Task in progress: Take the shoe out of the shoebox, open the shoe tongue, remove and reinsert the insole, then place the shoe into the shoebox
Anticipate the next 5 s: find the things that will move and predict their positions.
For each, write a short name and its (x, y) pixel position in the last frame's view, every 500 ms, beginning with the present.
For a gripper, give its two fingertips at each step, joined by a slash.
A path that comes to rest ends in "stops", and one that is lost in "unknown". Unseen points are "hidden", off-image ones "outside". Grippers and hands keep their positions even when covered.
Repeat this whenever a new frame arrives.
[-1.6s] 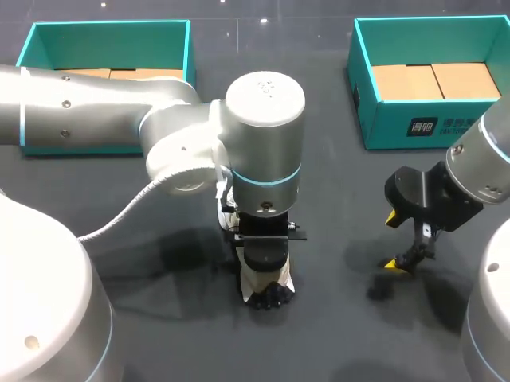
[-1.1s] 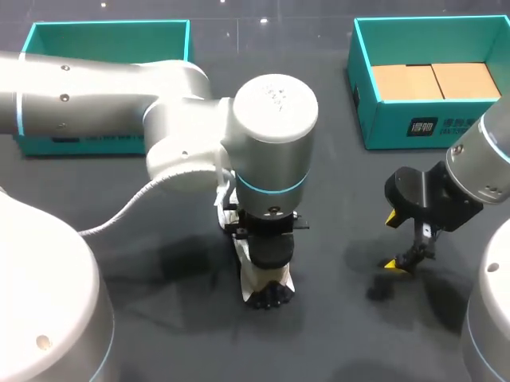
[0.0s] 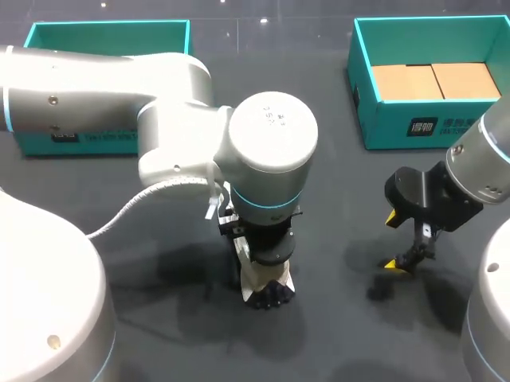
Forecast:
robot's left gripper: (258, 239)/(258, 239) (271, 236)/(244, 242) (277, 232)/(234, 242) (276, 225)/(233, 235) (276, 215)/(232, 225) (276, 207)/(233, 217) (276, 193)/(234, 205) (264, 165)/(221, 179) (250, 146)/(218, 154) (244, 160)/(233, 162) (254, 192)/(244, 194)

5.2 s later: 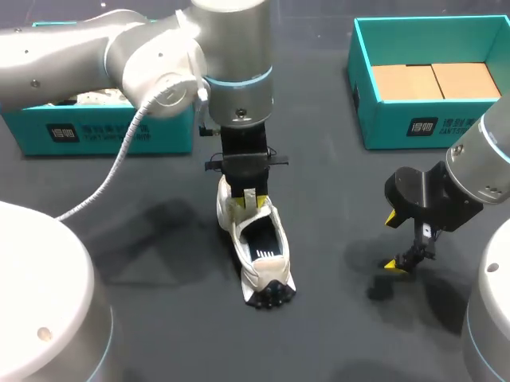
robot's left gripper: (256, 205)/(245, 206) (258, 212)/(248, 213) (271, 223)/(260, 224) (255, 210)/(245, 211) (266, 224)/(256, 226) (262, 214)/(250, 216) (260, 221)/(228, 233) (262, 217)/(215, 236) (254, 222)/(220, 256) (258, 232)/(246, 275) (260, 241)/(269, 285)

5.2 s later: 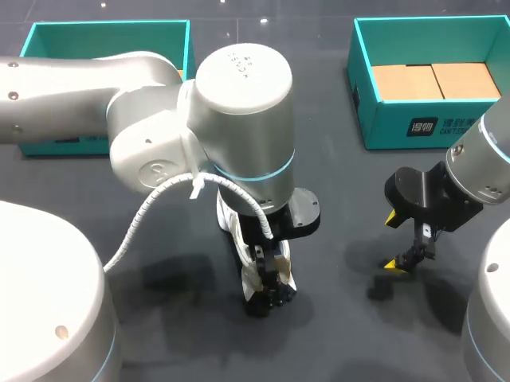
beige sneaker with black heel: (256, 238) (256, 238) (256, 238) (256, 238) (256, 232) (253, 197) (236, 127) (194, 89) (151, 51) (109, 14) (92, 8)
robot's left gripper: (263, 245)/(273, 287) (268, 259)/(280, 300) (268, 272)/(280, 307) (269, 281)/(278, 303) (274, 287)/(277, 295) (264, 257)/(265, 265) (237, 183)/(237, 190) (197, 108)/(196, 115) (136, 63)/(134, 68) (97, 40)/(96, 45) (73, 25)/(72, 30)

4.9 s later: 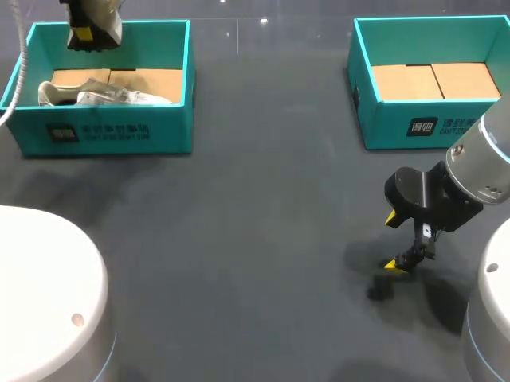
beige sneaker with black heel: (100, 10) (61, 2) (66, 1) (70, 1) (74, 1) (78, 2) (87, 14) (95, 27) (103, 41) (107, 50) (111, 59)
robot's left gripper: (87, 33)/(86, 37) (44, 7)/(43, 11) (44, 5)/(40, 8) (31, 0)/(24, 3) (25, 7)/(18, 9) (22, 1)/(13, 2) (26, 15)/(18, 15) (30, 23)/(22, 22) (42, 38)/(34, 37) (44, 51)/(36, 49) (52, 59)/(45, 58)

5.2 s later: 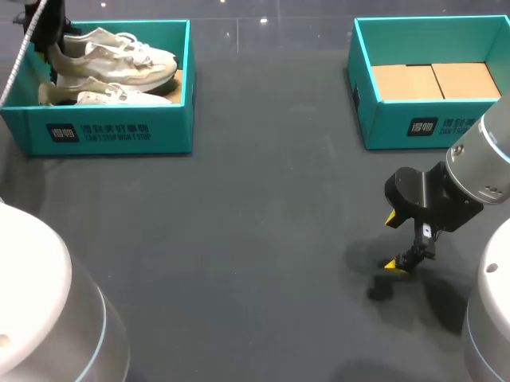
robot's left gripper: (54, 61)/(47, 60) (55, 64)/(48, 62) (58, 68)/(52, 67) (62, 71)/(55, 70) (64, 73)/(55, 72) (67, 69)/(52, 68) (77, 58)/(46, 56) (68, 41)/(36, 39) (58, 46)/(19, 45) (46, 64)/(4, 63) (44, 71)/(6, 69)

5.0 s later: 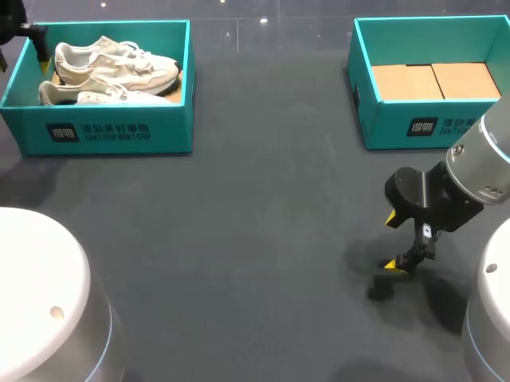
white sneaker with black side patch: (106, 106) (106, 106) (106, 106) (106, 106) (106, 106) (106, 106) (108, 104) (106, 93) (104, 84) (101, 80) (99, 76)
robot's left gripper: (44, 71)/(6, 69) (51, 85)/(21, 82) (58, 93)/(25, 90) (64, 101)/(32, 98) (63, 109)/(34, 108) (60, 114)/(38, 113) (51, 113)/(44, 112) (46, 105)/(39, 105) (36, 78)/(28, 78) (13, 51)/(4, 51) (13, 59)/(3, 58)

